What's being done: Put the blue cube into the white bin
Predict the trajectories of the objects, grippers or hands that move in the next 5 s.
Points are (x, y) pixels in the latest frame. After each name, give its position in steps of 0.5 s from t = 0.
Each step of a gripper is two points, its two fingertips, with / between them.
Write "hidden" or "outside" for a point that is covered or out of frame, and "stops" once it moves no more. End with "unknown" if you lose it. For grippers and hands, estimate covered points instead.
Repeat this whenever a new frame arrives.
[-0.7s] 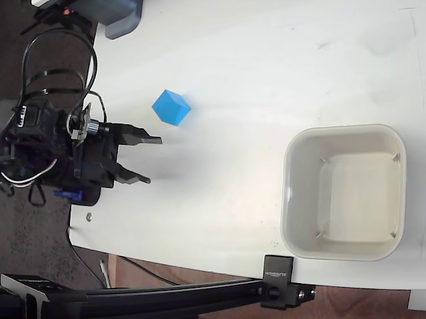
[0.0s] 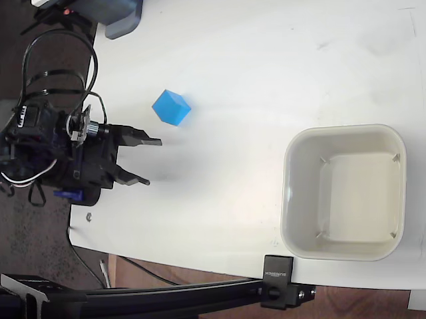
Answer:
blue cube: (171, 108) (171, 108) (171, 108) (171, 108) (171, 108) (171, 108) (170, 108) (167, 107) (180, 117) (249, 155) (331, 194)
black robot gripper: (161, 143)/(149, 183) (157, 122)/(135, 157) (157, 102)/(129, 133) (163, 89)/(135, 115) (170, 91)/(142, 117) (175, 97)/(147, 122) (177, 96)/(152, 121) (176, 96)/(155, 121) (191, 103)/(172, 132) (257, 136)/(244, 174) (321, 167)/(309, 218)

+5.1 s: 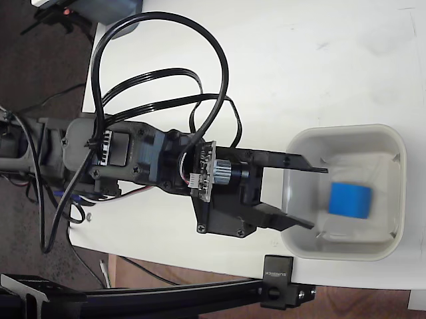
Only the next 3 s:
blue cube: (349, 200) (355, 211) (359, 221) stops
black robot gripper: (328, 171)/(313, 227) (230, 155)/(217, 203) (155, 144)/(143, 185) (161, 144)/(151, 184) stops

